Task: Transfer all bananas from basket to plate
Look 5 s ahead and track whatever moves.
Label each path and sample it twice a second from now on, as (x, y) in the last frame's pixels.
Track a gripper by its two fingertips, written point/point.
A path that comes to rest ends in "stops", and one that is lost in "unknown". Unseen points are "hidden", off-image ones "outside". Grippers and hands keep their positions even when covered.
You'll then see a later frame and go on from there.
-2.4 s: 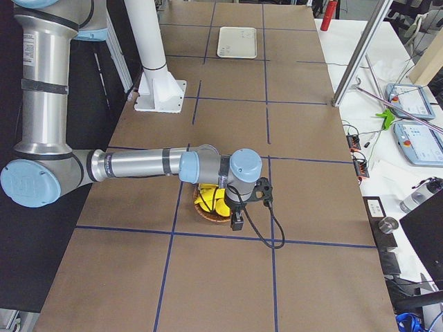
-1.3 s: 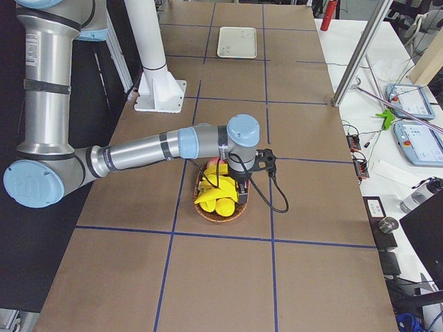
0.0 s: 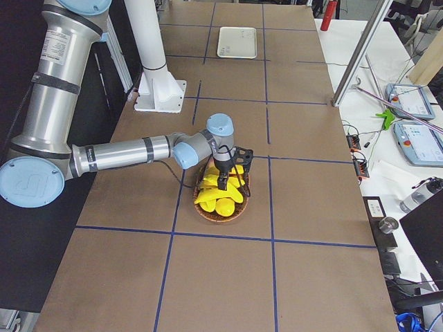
yellow banana: (229, 190) (229, 190) (229, 190) (230, 184) (236, 156) (242, 127) (248, 100) (246, 84) (245, 69) (244, 60) (243, 58)
robot's left gripper: outside outside outside outside outside outside (255, 2)/(254, 6) (253, 22)/(255, 25) (249, 35)/(254, 37) (246, 42)/(253, 43) (240, 54)/(248, 55)
robot's right gripper: (229, 172)/(225, 189) (224, 180)/(220, 196) (222, 183)/(219, 193) (222, 182)/(220, 189) (229, 160)/(228, 167) (243, 129)/(243, 136) (242, 95)/(242, 101) (239, 74)/(239, 81) (238, 60)/(238, 66) (238, 55)/(237, 61) (236, 51)/(235, 58)

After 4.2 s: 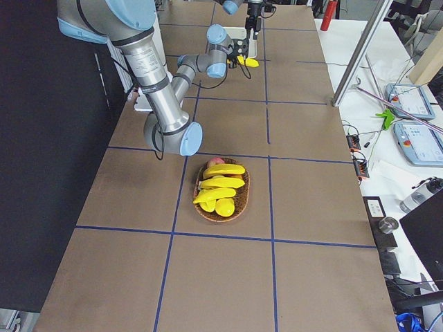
yellow banana: (244, 62) (243, 59) (243, 57) (243, 55) (243, 54) (243, 54) (243, 47) (241, 36) (241, 35) stops
robot's left gripper: (248, 38)/(254, 39) (243, 48)/(251, 49) (239, 56)/(247, 57) (241, 59)/(245, 59) (241, 59)/(244, 59) (243, 57)/(246, 58) (246, 50)/(249, 50) (244, 37)/(247, 39) (244, 30)/(246, 32) (245, 26)/(247, 28) (245, 23)/(250, 28)
robot's right gripper: (239, 57)/(238, 63) (237, 52)/(236, 59) (235, 51)/(234, 58) (234, 51)/(233, 58) (234, 48)/(233, 59) (233, 45)/(231, 62) (237, 63)/(234, 79) (243, 87)/(242, 101) (241, 100)/(241, 115) stops

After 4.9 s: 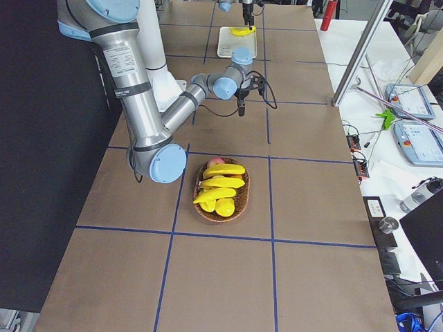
yellow banana: (224, 169) (224, 169) (224, 169) (224, 169) (224, 169) (224, 170) (225, 170) (226, 168) (226, 163) (230, 145) (237, 117)
robot's right gripper: (240, 101)/(241, 115) (234, 114)/(236, 129) (223, 142)/(228, 158) (217, 154)/(221, 170) (214, 157)/(217, 172) (213, 160)/(215, 173) (212, 165)/(214, 177) (214, 169)/(215, 178) (214, 165)/(215, 172) (216, 145)/(217, 153) (228, 116)/(229, 124)

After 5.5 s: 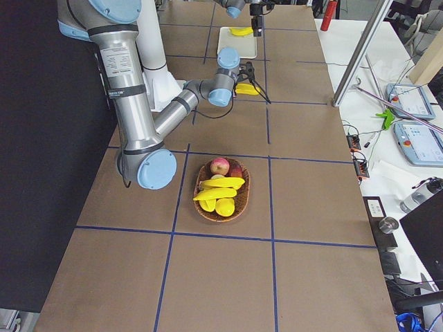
yellow banana: (244, 89) (242, 71) (242, 65) (242, 62) (242, 58) (242, 57) (243, 56) (243, 52) (243, 45) (243, 39) (244, 37)
robot's left gripper: (254, 36)/(258, 36) (252, 47)/(258, 46) (246, 59)/(252, 56) (243, 62)/(249, 59) (244, 63)/(248, 62) (245, 62)/(248, 62) (247, 62)/(249, 61) (250, 55)/(253, 55) (250, 45)/(253, 45) (249, 36)/(252, 37) (250, 31)/(253, 32)
robot's right gripper: (231, 86)/(232, 93) (229, 67)/(231, 74) (229, 57)/(230, 65) (230, 55)/(231, 63) (229, 55)/(231, 62) (229, 52)/(230, 63) (228, 52)/(229, 68) (230, 70)/(229, 86) (230, 83)/(229, 97) stops

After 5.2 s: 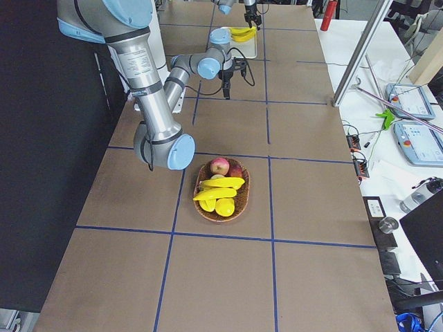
robot's right gripper: (228, 86)/(228, 99) (227, 91)/(228, 104) (223, 113)/(227, 126) (216, 134)/(221, 148) (212, 154)/(217, 171) (212, 162)/(216, 179) (211, 169)/(214, 185) (211, 173)/(214, 188) (212, 175)/(214, 185) (211, 178)/(213, 188) (212, 179)/(214, 189)

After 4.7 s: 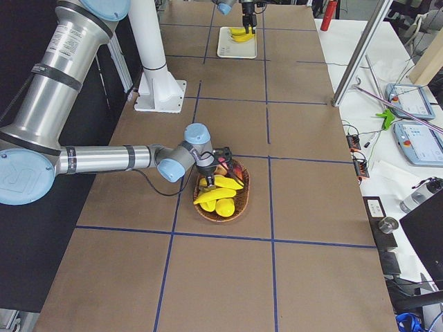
yellow banana: (222, 182) (224, 174) (226, 167) (237, 142) (249, 112) (246, 81) (243, 69) (241, 60) (239, 57) stops
robot's left gripper: (247, 32)/(252, 33) (247, 32)/(252, 33) (247, 32)/(253, 33) (249, 33)/(255, 33) (247, 39)/(251, 38) (242, 47)/(248, 44) (241, 49)/(249, 46) (242, 54)/(249, 51) (240, 56)/(248, 54) (239, 57)/(246, 55) (236, 59)/(243, 57)
robot's right gripper: (211, 178)/(213, 189) (213, 180)/(214, 189) (216, 171)/(217, 178) (228, 143)/(230, 150) (240, 110)/(242, 117) (239, 78)/(240, 85) (236, 63)/(237, 70) (229, 58)/(230, 64) (226, 55)/(227, 62) stops

